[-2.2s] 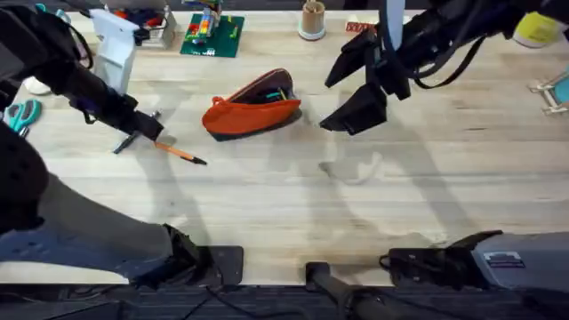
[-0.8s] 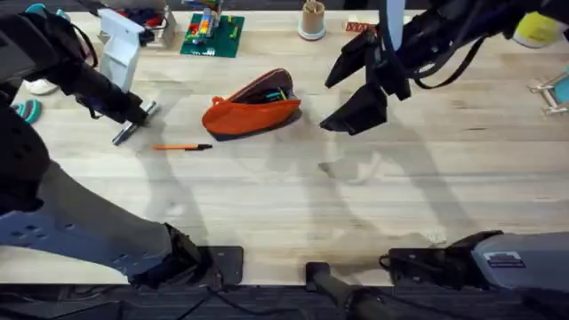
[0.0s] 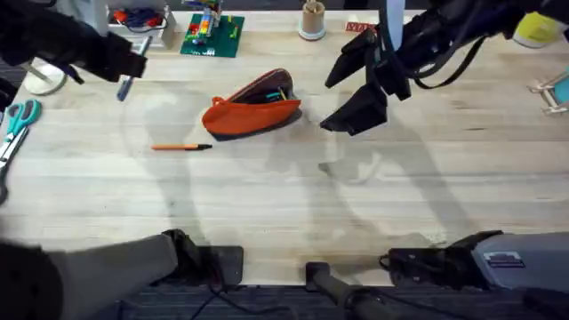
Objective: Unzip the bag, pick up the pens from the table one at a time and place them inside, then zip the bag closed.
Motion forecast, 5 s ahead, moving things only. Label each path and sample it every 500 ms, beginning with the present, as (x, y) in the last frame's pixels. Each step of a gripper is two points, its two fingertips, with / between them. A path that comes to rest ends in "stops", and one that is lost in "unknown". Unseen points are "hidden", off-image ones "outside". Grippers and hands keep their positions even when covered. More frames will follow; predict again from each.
silver-grey pen: (134, 69) (187, 63) (219, 64) (251, 65) (265, 79) (263, 97) (263, 102) stops
robot's left gripper: (139, 63)/(139, 63) (191, 60)/(192, 60) (238, 63)/(239, 64) (261, 57)/(261, 57) (271, 77)/(272, 77) (269, 98)/(269, 98) (260, 85)/(278, 114) (259, 81)/(278, 110) (233, 62)/(257, 99) (193, 88)/(220, 129) (147, 105)/(180, 142)

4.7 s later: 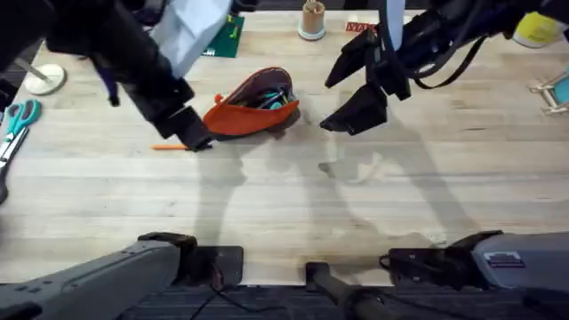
robot's left gripper: (169, 95)/(200, 134) (140, 106)/(171, 143) (133, 114)/(159, 147) (156, 115)/(178, 139) (153, 108)/(177, 131) (144, 101)/(169, 127) (155, 109)/(164, 142) (165, 125)/(169, 153) (173, 125)/(170, 154) (179, 122)/(174, 151) (180, 122)/(175, 151)

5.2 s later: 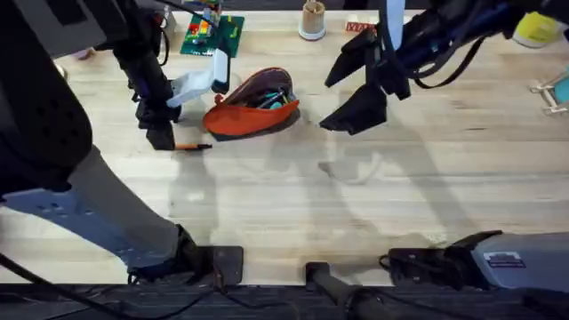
orange pen with black cap: (181, 147) (186, 144) (187, 142) (192, 131) (196, 121) (214, 100) (240, 72) (251, 75) (259, 81) (263, 90) (265, 98)
robot's left gripper: (181, 124)/(177, 147) (187, 144)/(187, 144) (187, 143)/(187, 143) (186, 127)/(186, 127) (194, 123)/(194, 123) (202, 99)/(202, 99) (238, 72)/(238, 72) (252, 71)/(252, 71) (258, 80)/(258, 80) (265, 88)/(265, 88) (265, 97)/(266, 97)

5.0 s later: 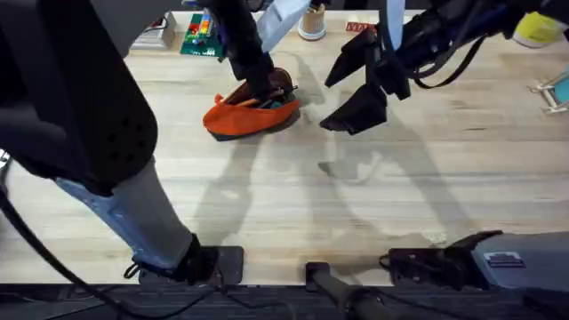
robot's left gripper: (265, 97)/(266, 97) (264, 100)/(264, 100) (258, 87)/(270, 116) (254, 77)/(267, 107) (233, 47)/(257, 80) (220, 49)/(253, 79) (175, 71)/(218, 98) (138, 92)/(188, 116) (137, 89)/(187, 113) stops
robot's right gripper: (321, 120)/(326, 84) (321, 120)/(326, 84) (321, 120)/(326, 84) (321, 120)/(326, 84) (321, 120)/(326, 84) (321, 120)/(326, 84) (321, 120)/(326, 84) (321, 120)/(326, 84) (321, 120)/(326, 84) (321, 120)/(326, 84) (318, 125)/(325, 96)

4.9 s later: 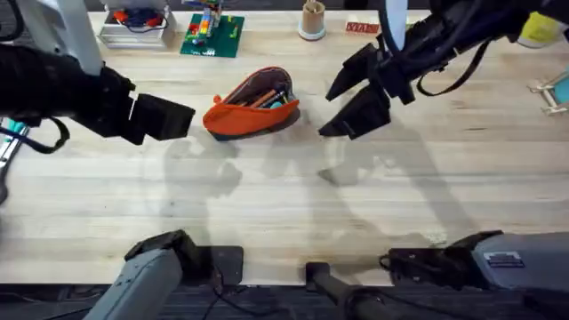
robot's left gripper: (136, 86)/(186, 111) (137, 87)/(186, 112) (137, 87)/(186, 112) (145, 93)/(189, 118) (142, 94)/(178, 116) (129, 94)/(161, 114) (132, 91)/(160, 113) stops
robot's right gripper: (321, 127)/(327, 97) (307, 100)/(320, 74) (307, 91)/(332, 63) (279, 56)/(309, 16) (241, 43)/(271, 0) (198, 52)/(225, 9) (192, 72)/(224, 41) (202, 92)/(234, 68) (201, 101)/(231, 80) (204, 103)/(233, 83) (202, 106)/(230, 84)

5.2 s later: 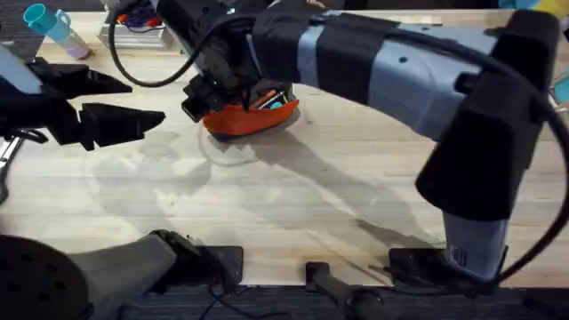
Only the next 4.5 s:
robot's left gripper: (131, 88)/(160, 109) (131, 88)/(160, 109) (131, 88)/(160, 109) (131, 88)/(160, 109) (131, 88)/(160, 109) (128, 85)/(159, 108) (136, 79)/(165, 110) (165, 98)/(182, 126) (178, 98)/(193, 128) (195, 94)/(207, 128)
robot's right gripper: (205, 107)/(232, 86) (209, 107)/(228, 93) (215, 104)/(219, 101) (219, 102)/(219, 102) (213, 90)/(213, 90) stops

